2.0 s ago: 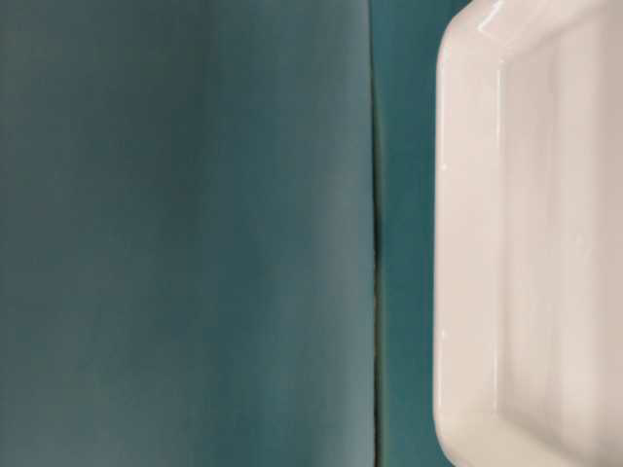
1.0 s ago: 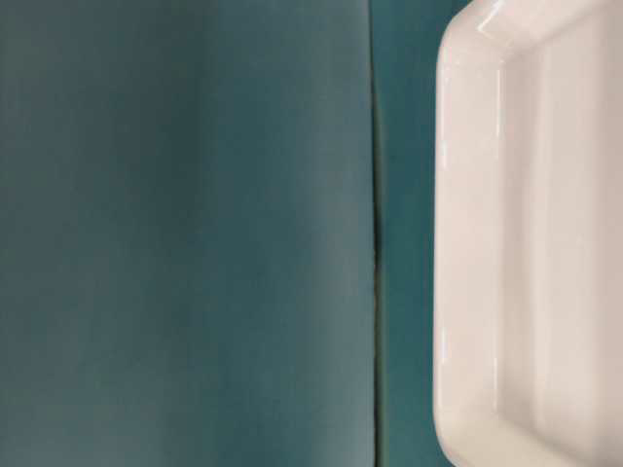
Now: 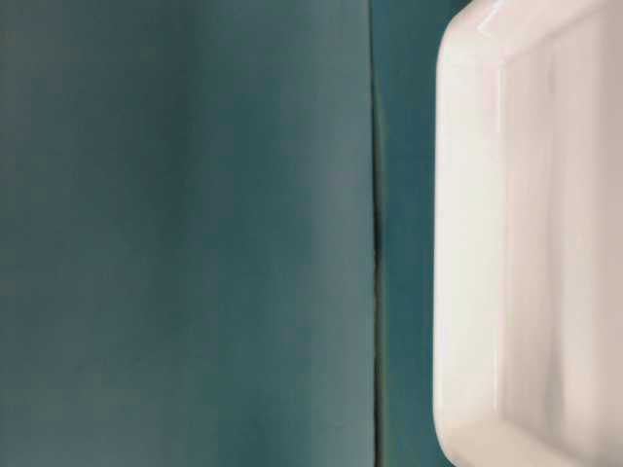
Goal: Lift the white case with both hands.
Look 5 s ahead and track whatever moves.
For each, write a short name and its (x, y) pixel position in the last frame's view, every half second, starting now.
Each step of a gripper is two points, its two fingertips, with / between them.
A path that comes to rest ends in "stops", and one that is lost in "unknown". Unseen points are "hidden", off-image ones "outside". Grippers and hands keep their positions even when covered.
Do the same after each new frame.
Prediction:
white rectangular case: (547, 235) (547, 235) (547, 235) (547, 235) (541, 236) (532, 238) (522, 239) (458, 237) (381, 234) (272, 221) (99, 215)

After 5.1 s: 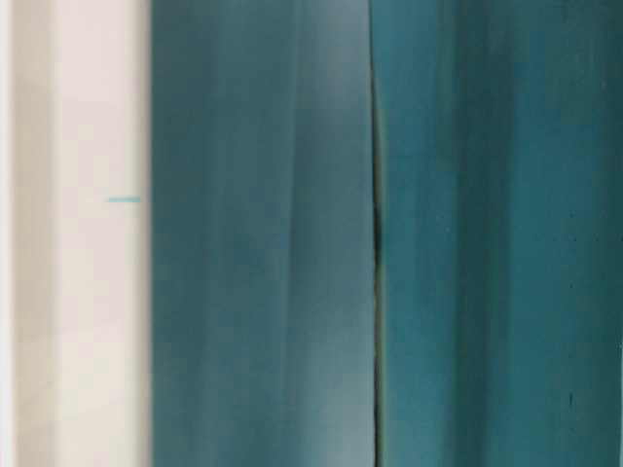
white rectangular case: (68, 214) (14, 210) hidden hidden (120, 204) (280, 201) (433, 207) (513, 222) (523, 230) (535, 233) (546, 236)
left gripper: outside outside outside outside outside (278, 445)/(286, 459) (382, 453)/(391, 464) (473, 459)/(482, 465) outside outside outside

